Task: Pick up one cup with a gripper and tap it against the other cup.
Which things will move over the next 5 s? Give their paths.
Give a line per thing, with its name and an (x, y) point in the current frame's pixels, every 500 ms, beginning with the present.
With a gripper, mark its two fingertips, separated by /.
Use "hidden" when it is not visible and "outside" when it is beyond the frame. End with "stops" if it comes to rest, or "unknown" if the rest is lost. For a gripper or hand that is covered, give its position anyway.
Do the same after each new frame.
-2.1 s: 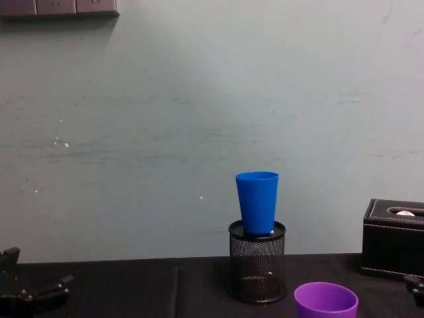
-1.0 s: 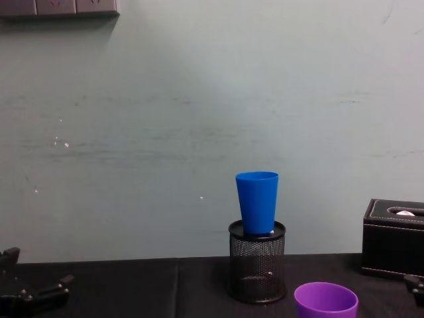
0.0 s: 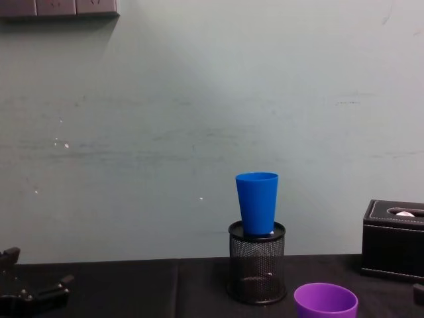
robot's right gripper: (417, 296)/outside outside outside/(408, 305) outside/(381, 305) outside/(375, 312) outside/(375, 311) outside/(370, 312) outside/(356, 310) outside/(343, 302) outside/(337, 299) outside/(334, 300)

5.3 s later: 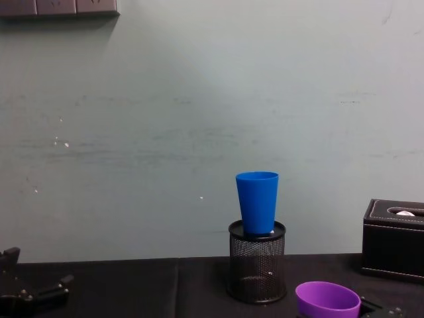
purple plastic cup: (327, 317) (327, 317) (327, 317) (327, 317) (327, 312) (331, 298) (337, 273) (348, 246) (354, 228) (352, 228) (343, 224)
robot's right gripper: outside/(331, 301) outside/(331, 301) outside/(331, 301) (300, 317)/(331, 298) (300, 312)/(331, 291) (304, 297)/(336, 277) (307, 266)/(339, 248) (321, 235)/(355, 219) (325, 219)/(359, 204) (325, 221)/(359, 206) (317, 216)/(349, 203)

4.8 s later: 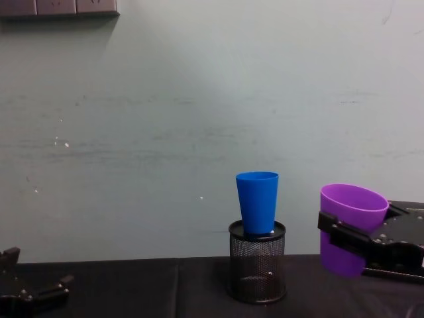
purple plastic cup: (350, 229) (332, 218) (321, 210) (316, 206) (311, 201) (305, 198) (298, 198) (290, 193) (286, 190) stops
robot's right gripper: (321, 219)/(355, 205) (307, 206)/(339, 194) (292, 196)/(323, 185) (283, 189)/(314, 178) (285, 190)/(315, 179) (283, 190)/(313, 180) (275, 190)/(305, 180) (267, 185)/(296, 175) (262, 180)/(291, 171) (261, 176)/(290, 167) (261, 176)/(290, 167)

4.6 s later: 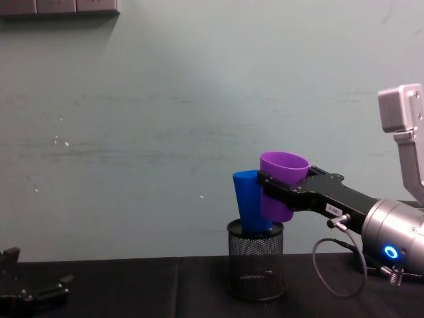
purple plastic cup: (282, 186) (285, 187) (293, 189) (302, 193) (305, 195) (305, 195) (311, 196) (320, 197) (330, 198) (332, 210) (335, 222)
robot's right gripper: (261, 176)/(289, 167) (261, 176)/(290, 167) (270, 180)/(299, 170) (281, 185)/(311, 175) (281, 186)/(311, 176) (281, 185)/(311, 175) (285, 183)/(315, 173) (291, 181)/(322, 171) (305, 188)/(336, 177) (309, 207)/(339, 195) (307, 213)/(338, 201)

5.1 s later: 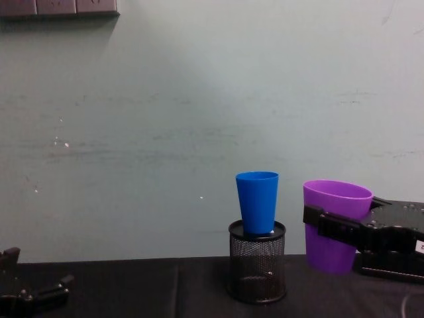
purple plastic cup: (335, 225) (336, 243) (337, 261) (335, 282) (334, 303) (333, 311) (332, 317) stops
robot's right gripper: (307, 213)/(338, 201) (308, 223)/(338, 210) (308, 252)/(338, 237) (311, 281)/(340, 263) (307, 301)/(335, 282) (304, 310)/(332, 291) outside/(333, 299) outside/(334, 300) outside/(334, 301) outside/(340, 298) outside/(340, 296)

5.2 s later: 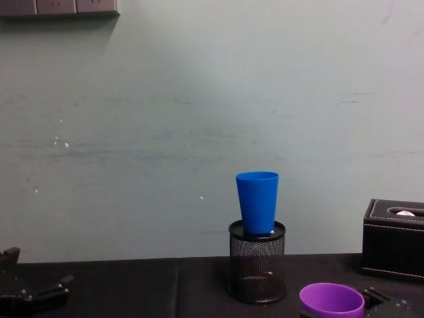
robot's right gripper: outside/(340, 291) (301, 308)/(340, 282) (304, 293)/(343, 267) (306, 273)/(345, 248) (306, 274)/(346, 249) (328, 260)/(369, 241) (359, 256)/(405, 241) (371, 276)/(418, 262) (371, 288)/(418, 274) stops

